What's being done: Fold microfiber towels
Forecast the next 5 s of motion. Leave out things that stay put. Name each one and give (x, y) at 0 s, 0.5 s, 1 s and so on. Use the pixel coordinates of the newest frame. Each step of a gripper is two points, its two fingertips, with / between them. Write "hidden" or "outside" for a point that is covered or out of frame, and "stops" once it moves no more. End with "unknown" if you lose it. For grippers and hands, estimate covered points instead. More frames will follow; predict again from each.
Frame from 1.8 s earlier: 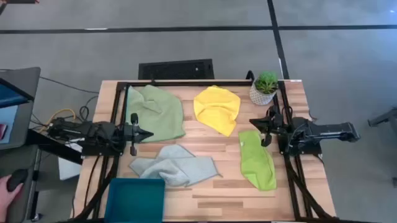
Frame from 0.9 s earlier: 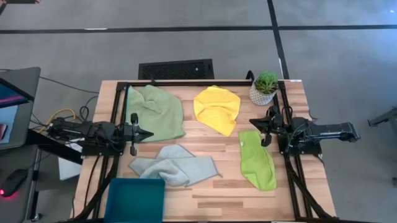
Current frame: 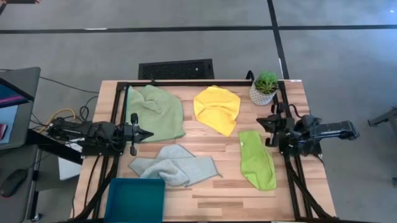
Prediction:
robot's left gripper: (154, 134)/(154, 134) (154, 134)/(154, 134) (154, 132)/(154, 132) (155, 127)/(155, 127) (160, 121)/(160, 121) (179, 119)/(179, 119) (181, 119)/(181, 119) (181, 119)/(181, 119) (181, 121)/(181, 121) (183, 119)/(183, 119) (190, 115)/(191, 117)
robot's right gripper: (256, 119)/(257, 118) (257, 119)/(257, 117) (257, 114)/(257, 114) (249, 111)/(249, 111) (239, 110)/(239, 110) (233, 121)/(233, 119) (229, 140)/(229, 134) (227, 138)/(227, 133) (228, 137)/(227, 136) (225, 138)/(225, 138) (224, 139)/(224, 139)

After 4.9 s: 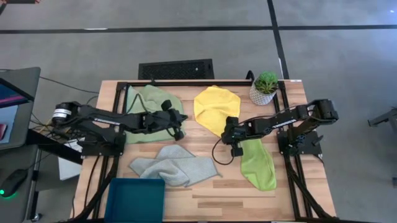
yellow microfiber towel: (218, 109) (218, 109) (218, 109) (218, 109) (218, 109) (218, 109) (218, 109) (218, 109) (218, 109) (217, 106) (212, 100)
robot's left gripper: (188, 116)/(189, 117) (203, 114)/(205, 120) (200, 109)/(202, 114) (200, 113)/(203, 118) (198, 109)/(200, 114) (196, 109)/(199, 114) (197, 111)/(199, 116) (196, 111)/(197, 112) (199, 111)/(199, 111) (197, 98)/(197, 98) (187, 82)/(187, 82)
robot's right gripper: (224, 139)/(224, 139) (224, 139)/(224, 139) (227, 139)/(227, 139) (226, 139)/(226, 139) (226, 139)/(226, 139) (226, 139)/(226, 139) (226, 139)/(226, 139) (226, 139)/(226, 139) (228, 135)/(228, 134) (233, 118)/(233, 118) (238, 91)/(238, 91)

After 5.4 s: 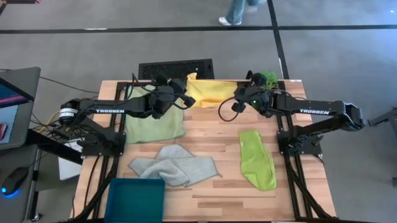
yellow microfiber towel: (210, 92) (209, 89) (212, 84) (211, 91) (207, 106) (204, 114) (206, 120) stops
robot's left gripper: (187, 77)/(187, 77) (184, 74)/(184, 74) (183, 66)/(183, 66) (183, 81)/(183, 81) (182, 103)/(182, 103) (180, 122)/(180, 122) (181, 130)/(181, 130) (180, 132)/(180, 135) (182, 130)/(182, 135) stops
robot's right gripper: (238, 84)/(238, 84) (239, 79)/(239, 79) (243, 68)/(243, 68) (238, 88)/(238, 88) (236, 111)/(236, 111) (236, 133)/(236, 133) (235, 137)/(235, 137) stops

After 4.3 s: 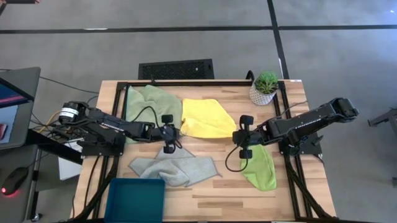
yellow microfiber towel: (206, 120) (206, 120) (206, 120) (206, 120) (207, 117) (209, 112) (211, 105) (210, 98) (209, 91) (208, 95) (206, 101)
robot's left gripper: (180, 130)/(181, 134) (183, 129)/(183, 134) (183, 128)/(183, 133) (182, 129)/(182, 129) (189, 123)/(189, 123) (192, 108)/(192, 108) (187, 90)/(187, 90) (186, 73)/(186, 73) (187, 73)/(187, 73) (181, 64)/(181, 64) (184, 88)/(184, 88)
robot's right gripper: (234, 137)/(234, 136) (234, 137)/(234, 136) (234, 137)/(234, 136) (234, 137)/(234, 136) (234, 130)/(234, 129) (233, 112)/(233, 112) (235, 89)/(235, 89) (239, 68)/(239, 68) (236, 71)/(237, 71) (241, 64)/(241, 64) (234, 91)/(234, 91)

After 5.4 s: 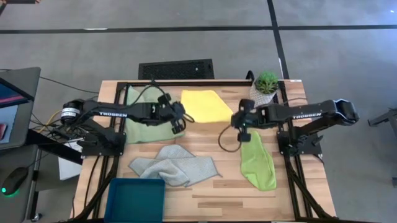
yellow microfiber towel: (204, 107) (205, 112) (206, 117) (208, 115) stops
robot's left gripper: (181, 112)/(181, 112) (181, 133)/(181, 133) (179, 114)/(179, 114) (181, 103)/(181, 103) (181, 101)/(181, 101) (179, 98)/(181, 101) (184, 105)/(187, 111) (188, 118)/(188, 125) (189, 119)/(189, 125) (188, 116)/(188, 122) (187, 119)/(187, 119)
robot's right gripper: (235, 120)/(235, 120) (238, 139)/(238, 139) (236, 122)/(236, 121) (238, 110)/(238, 110) (239, 104)/(239, 104) (237, 105)/(238, 103) (236, 108)/(239, 101) (232, 127)/(232, 119) (230, 130)/(229, 123) stops

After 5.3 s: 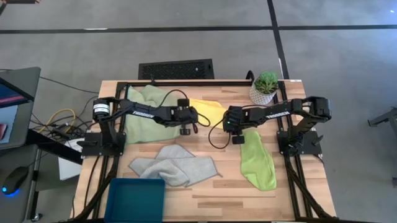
yellow microfiber towel: (210, 114) (216, 115) (221, 116) (225, 118) (226, 119) (226, 119) (225, 119) (220, 119) (219, 119) (219, 118) (224, 115)
robot's left gripper: (192, 115)/(192, 115) (208, 114)/(208, 114) (217, 114)/(217, 114) (227, 115)/(227, 115) (227, 115)/(227, 116) (228, 114)/(228, 119) (220, 113)/(220, 119) (205, 113)/(204, 120) (201, 112)/(201, 119) stops
robot's right gripper: (231, 129)/(230, 125) (230, 127)/(230, 123) (234, 122)/(234, 117) (238, 122)/(239, 117) (239, 122)/(239, 117) (240, 123)/(240, 118) (238, 125)/(237, 121) (229, 128)/(228, 124) (229, 127)/(228, 123) (230, 121)/(229, 121) (238, 111)/(238, 111)

